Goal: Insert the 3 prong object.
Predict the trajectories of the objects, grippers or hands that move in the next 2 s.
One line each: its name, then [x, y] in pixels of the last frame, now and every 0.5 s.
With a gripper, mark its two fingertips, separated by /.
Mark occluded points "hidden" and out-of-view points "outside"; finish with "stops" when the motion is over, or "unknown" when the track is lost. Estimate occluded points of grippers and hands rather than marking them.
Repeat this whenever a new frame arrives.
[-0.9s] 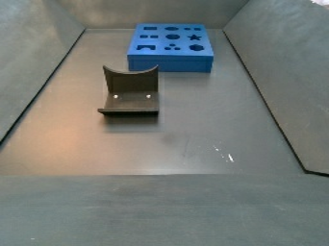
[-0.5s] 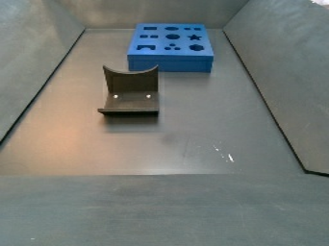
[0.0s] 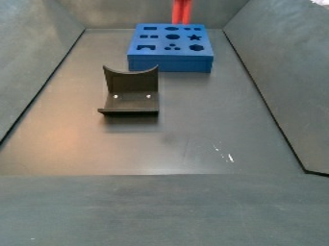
red three-prong peg: [183, 1] [182, 14] [178, 25] [172, 29] [173, 35]
robot gripper: outside [170, 12]/[195, 12] [166, 24]/[190, 23] [159, 29]/[184, 28] [162, 36]/[185, 35]

